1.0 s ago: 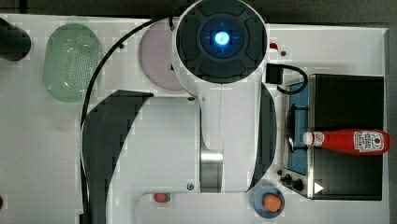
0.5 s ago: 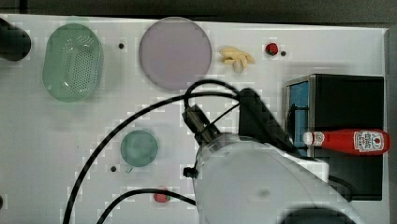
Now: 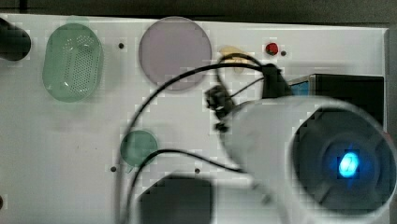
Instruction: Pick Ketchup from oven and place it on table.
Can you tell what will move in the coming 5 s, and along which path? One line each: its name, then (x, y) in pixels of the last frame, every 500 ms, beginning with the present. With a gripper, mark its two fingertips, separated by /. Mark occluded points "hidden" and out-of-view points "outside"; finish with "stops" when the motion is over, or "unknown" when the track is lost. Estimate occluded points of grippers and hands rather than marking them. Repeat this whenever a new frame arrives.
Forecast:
red ketchup bottle: (349, 141) (349, 141) (349, 141) (349, 141) (343, 133) (347, 127) (305, 109) (204, 119) hidden hidden hidden
gripper: (251, 147)/(231, 107) (347, 158)/(345, 120) (373, 166)/(376, 131) (369, 156)/(373, 123) (359, 151)/(361, 120) (367, 142)/(368, 117) (329, 113)/(323, 81) (218, 110)/(203, 92) (225, 125)/(212, 109) (223, 138)/(211, 121) (217, 112)/(200, 90)

